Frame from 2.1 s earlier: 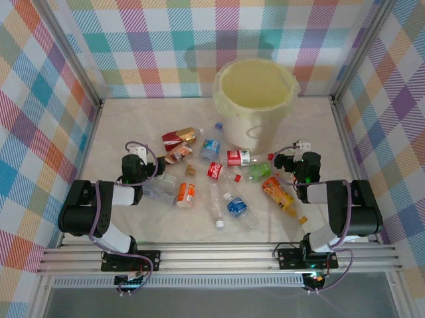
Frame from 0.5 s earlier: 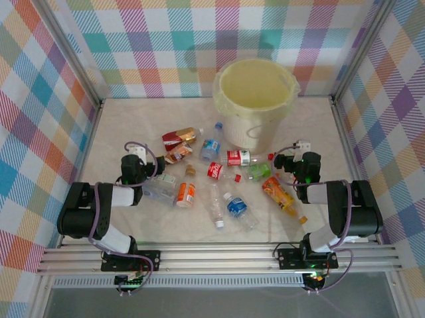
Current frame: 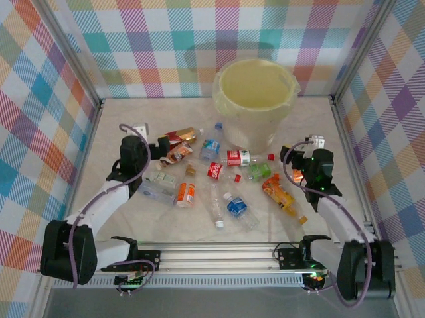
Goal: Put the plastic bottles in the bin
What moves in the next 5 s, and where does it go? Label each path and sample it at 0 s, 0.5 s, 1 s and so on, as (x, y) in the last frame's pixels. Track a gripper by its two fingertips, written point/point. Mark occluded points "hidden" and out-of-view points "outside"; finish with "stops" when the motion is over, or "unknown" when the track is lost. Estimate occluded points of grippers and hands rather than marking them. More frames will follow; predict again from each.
blue-label water bottle with white cap: (241, 211) (241, 211) (241, 211) (241, 211) (241, 211) (241, 210) (243, 208) (243, 188) (244, 150) (248, 104) (254, 76)
robot's left gripper: (141, 138)/(165, 138) (184, 123)/(204, 130) (204, 130)/(215, 143) (194, 133)/(208, 151) (194, 134)/(206, 155) (209, 159)/(205, 187) (208, 157)/(205, 186) (204, 153)/(206, 182) (191, 141)/(201, 169) (185, 135)/(200, 160) (184, 132)/(201, 155)
robot's right gripper: (290, 144)/(314, 147) (278, 157)/(301, 162) (242, 185)/(261, 180) (238, 205)/(256, 197) (232, 208)/(250, 199) (232, 211)/(247, 203) (234, 207)/(244, 201) (236, 192)/(248, 187) (237, 143)/(250, 139) (241, 94)/(255, 93) (247, 66)/(260, 67)

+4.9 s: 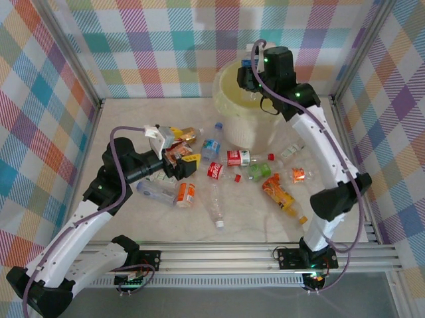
blue-label water bottle with white cap: (253, 74) (258, 83) hidden hidden hidden hidden hidden hidden hidden hidden hidden
robot's left gripper: (184, 133)/(200, 156) (185, 133)/(202, 154) (187, 134)/(204, 155) (189, 134)/(206, 153) (196, 134)/(211, 154) (196, 132)/(212, 151) (200, 139)/(211, 162) (196, 147)/(204, 174) (188, 159)/(195, 187) (185, 168)/(194, 193) (186, 166)/(195, 192)
robot's right gripper: (247, 68)/(260, 68) (249, 77)/(261, 78) (251, 91)/(263, 93) (250, 95)/(264, 98) (249, 93)/(267, 97) (253, 76)/(274, 80) (247, 100)/(271, 98) (235, 152)/(257, 148) (219, 177)/(240, 174) (207, 186)/(228, 184) (204, 191)/(225, 189)

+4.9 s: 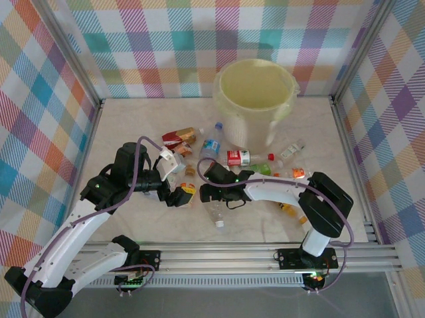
clear unlabeled bottle with white cap: (216, 205) (218, 205) (222, 200) (217, 172) (221, 136) (234, 98) (238, 74) (249, 79) (249, 91) hidden hidden
robot's left gripper: (186, 166)/(195, 192) (186, 167)/(195, 192) (186, 165)/(196, 190) (185, 161)/(197, 185) (187, 139)/(202, 160) (192, 125)/(209, 144) (190, 131)/(207, 149) (188, 132)/(205, 150) (190, 135)/(207, 153) stops
robot's right gripper: (205, 190)/(226, 189) (205, 191)/(221, 189) (213, 185)/(227, 183) (205, 160)/(220, 155) (209, 122)/(225, 118) (227, 79)/(244, 78) (234, 55)/(250, 56) (246, 60)/(262, 62) (241, 82)/(256, 82) (238, 86)/(256, 87) (238, 80)/(257, 81)

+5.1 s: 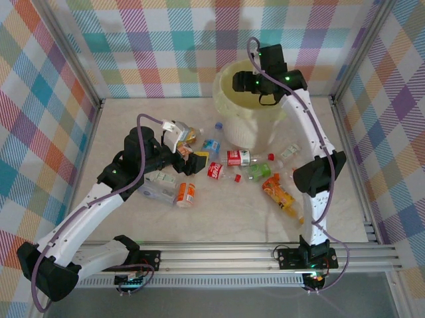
large orange juice bottle: (283, 198) (283, 198) (283, 198) (283, 198) (283, 198) (281, 200) (279, 202) (275, 204) (271, 204) (266, 205) (251, 174)
robot's right gripper: (239, 78)/(258, 79) (242, 77)/(262, 75) (232, 115)/(250, 109) (238, 158)/(255, 151) (253, 176)/(272, 173) (264, 183)/(285, 182) (263, 190)/(284, 189) (263, 191)/(280, 190) (261, 193)/(279, 192) (255, 192)/(269, 190) (238, 168)/(251, 165)

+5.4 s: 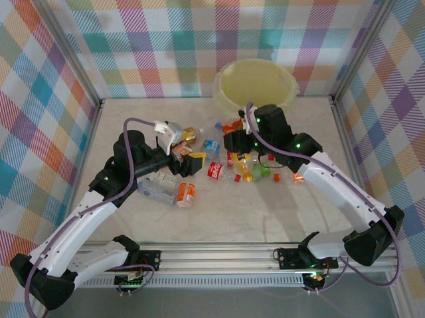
large orange juice bottle: (238, 149) (235, 103) (247, 64) (252, 66) (259, 81) (261, 94) (261, 104) (264, 110) stops
robot's left gripper: (189, 134)/(205, 155) (187, 131)/(205, 151) (189, 131)/(206, 152) (192, 134)/(207, 157) (194, 136)/(209, 157) (195, 136)/(209, 157) (195, 137)/(210, 157) (195, 136)/(210, 157) (196, 136)/(209, 159) (201, 141)/(211, 165) (202, 142)/(212, 166)
robot's right gripper: (227, 134)/(240, 131) (226, 88)/(240, 85) (242, 45)/(258, 45) (246, 47)/(262, 46) (254, 68)/(267, 67) (257, 81)/(271, 83) (255, 82)/(274, 85) (259, 71)/(279, 73) (255, 100)/(274, 97) (268, 142)/(287, 145) (291, 161)/(308, 174)

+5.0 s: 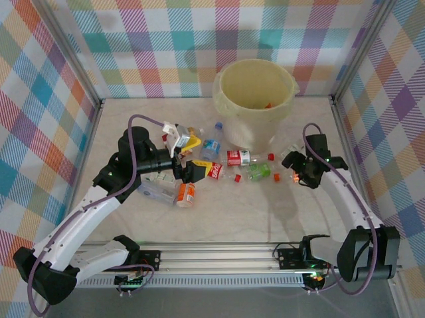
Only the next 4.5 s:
small clear bottle with orange label and cap: (295, 176) (295, 176) (295, 176) (296, 178) (299, 169) (299, 144) (294, 115) (282, 92) (267, 76) (255, 78)
robot's left gripper: (202, 142)/(212, 166) (204, 143)/(213, 166) (204, 143)/(213, 167) (203, 144)/(213, 167) (204, 144)/(213, 167) (203, 142)/(213, 166) (202, 142)/(213, 165) (198, 138)/(211, 161) (191, 133)/(208, 153) (193, 134)/(210, 153)
robot's right gripper: (291, 160)/(308, 174) (296, 166)/(310, 183) (297, 165)/(305, 184) (300, 168)/(305, 185) (307, 159)/(312, 171) (306, 133)/(314, 142) (296, 106)/(307, 110) (281, 82)/(295, 83) (261, 59)/(275, 58) (245, 76)/(256, 74)

